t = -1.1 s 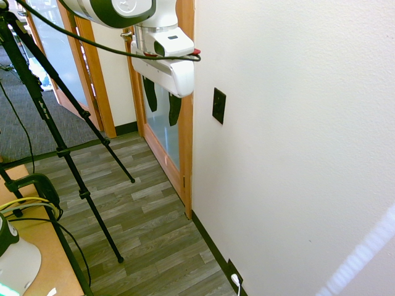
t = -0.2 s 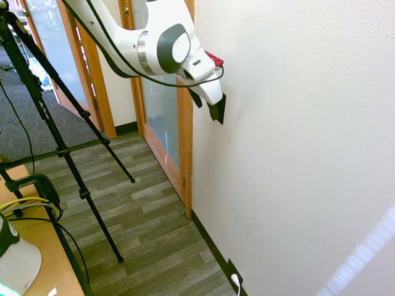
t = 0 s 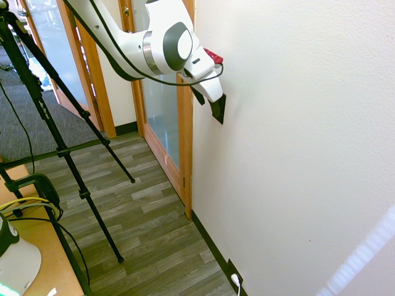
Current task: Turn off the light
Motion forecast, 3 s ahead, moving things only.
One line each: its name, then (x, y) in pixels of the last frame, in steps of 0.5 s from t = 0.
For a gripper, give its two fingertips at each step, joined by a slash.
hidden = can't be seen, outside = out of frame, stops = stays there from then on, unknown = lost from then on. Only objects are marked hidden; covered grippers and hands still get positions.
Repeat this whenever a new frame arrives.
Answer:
gripper: (214, 112)/(202, 101) (218, 108)/(207, 97) (222, 111)/(211, 100) (219, 106)/(213, 101) (216, 103)/(216, 103) (215, 111)/(215, 110) (213, 112)/(212, 110)

